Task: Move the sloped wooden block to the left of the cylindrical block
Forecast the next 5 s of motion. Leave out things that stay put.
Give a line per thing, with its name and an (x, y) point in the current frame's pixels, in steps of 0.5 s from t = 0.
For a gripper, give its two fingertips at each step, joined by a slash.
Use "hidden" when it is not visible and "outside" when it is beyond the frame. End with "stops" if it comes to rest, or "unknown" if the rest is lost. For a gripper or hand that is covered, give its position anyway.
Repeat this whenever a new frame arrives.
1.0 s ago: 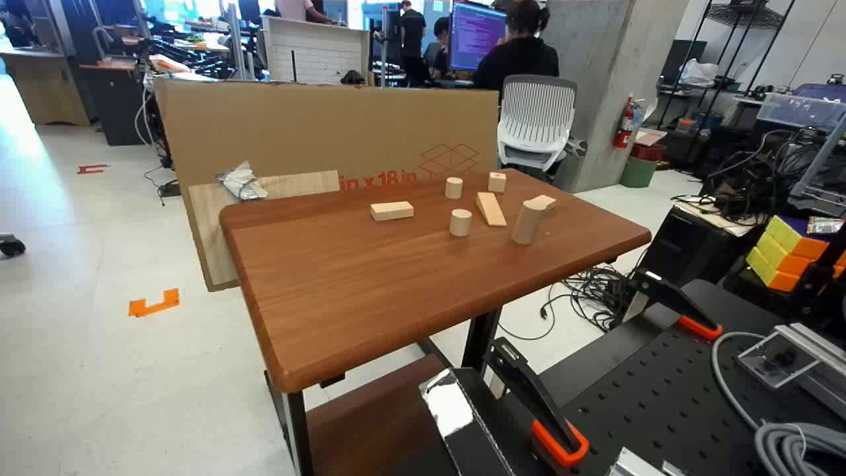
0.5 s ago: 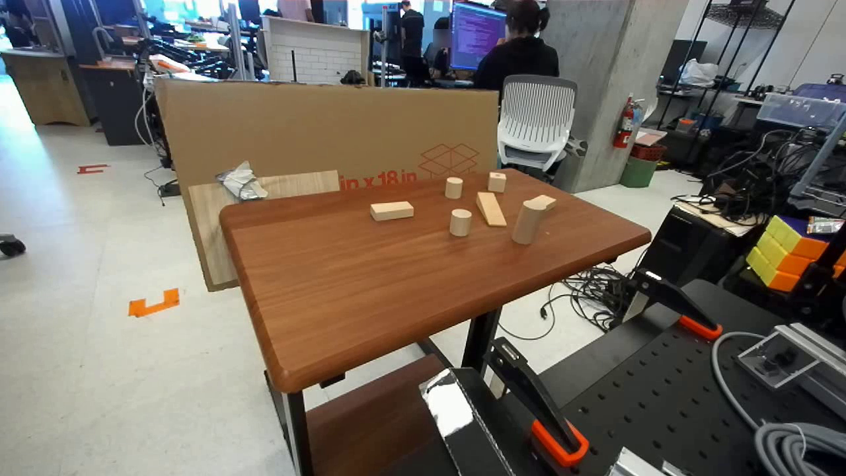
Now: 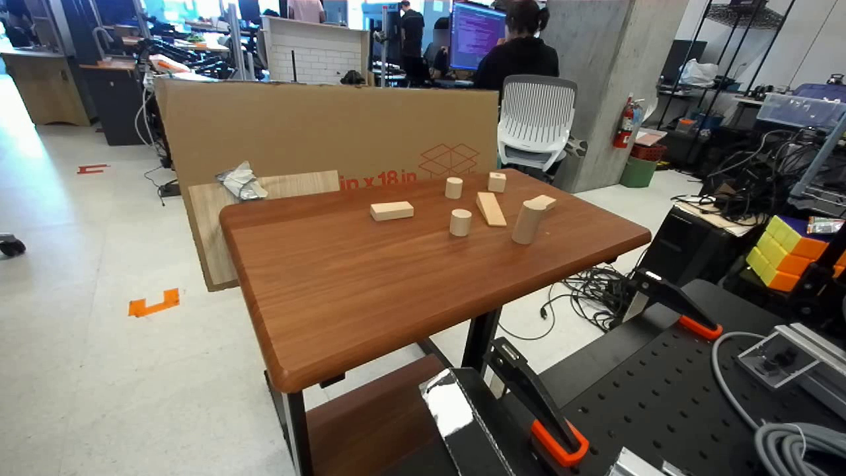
gripper: outside outside (635, 20)/(582, 7) (597, 76)/(546, 71) (576, 126)/(526, 130) (547, 164)/(498, 173) (529, 181)/(482, 191) (524, 191)/(478, 202) (522, 202)/(477, 215) (510, 209)/(482, 217) (503, 204)/(485, 209)

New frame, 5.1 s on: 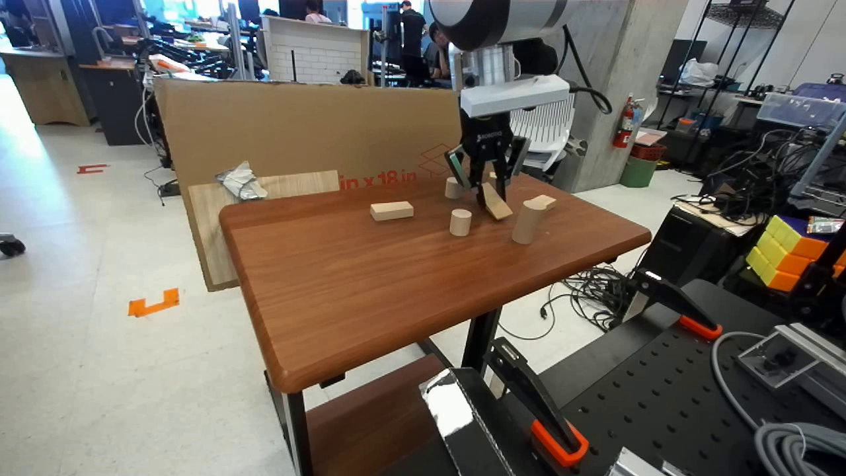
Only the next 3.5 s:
sloped wooden block: (494, 201) (447, 151) (430, 156) (450, 200) (465, 237) (471, 258) stops
gripper: (501, 202)/(484, 207) (456, 153)/(435, 157) (423, 146)/(398, 151) (453, 198)/(433, 207) (470, 235)/(454, 246) (477, 251)/(465, 263) (485, 236)/(464, 261) (461, 162)/(419, 184)

